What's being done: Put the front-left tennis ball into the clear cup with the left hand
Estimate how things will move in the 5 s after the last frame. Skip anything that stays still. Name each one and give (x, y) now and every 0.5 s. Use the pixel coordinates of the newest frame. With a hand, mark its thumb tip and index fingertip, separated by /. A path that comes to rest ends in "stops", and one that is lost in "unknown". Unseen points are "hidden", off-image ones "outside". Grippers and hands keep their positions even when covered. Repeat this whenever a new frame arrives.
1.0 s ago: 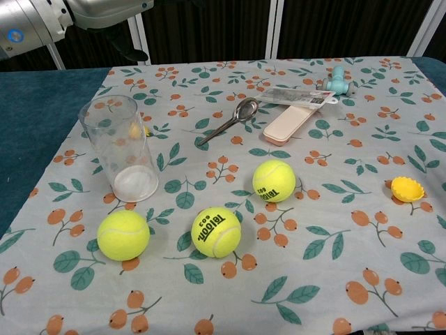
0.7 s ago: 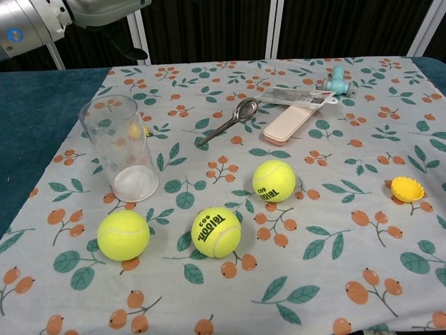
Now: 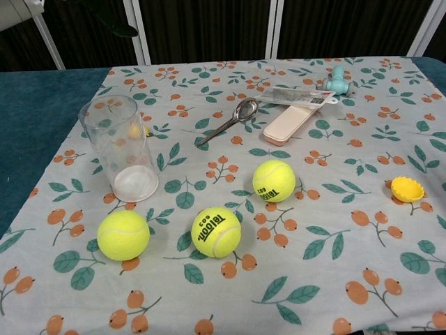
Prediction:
yellow tennis ball: (123, 235) (123, 235) (123, 235) (123, 235) (123, 235) (123, 235) (117, 228) (100, 211) (36, 122) (44, 48) (91, 70)
left robot hand: (136, 32)/(187, 0) (88, 17)/(136, 0) outside (0, 188)/(38, 91) (31, 259)/(104, 160) (84, 276)/(148, 197) (105, 265)/(153, 209) (100, 237)/(128, 199) (33, 151)/(73, 105) (49, 72)/(79, 37) (95, 89)/(119, 59)

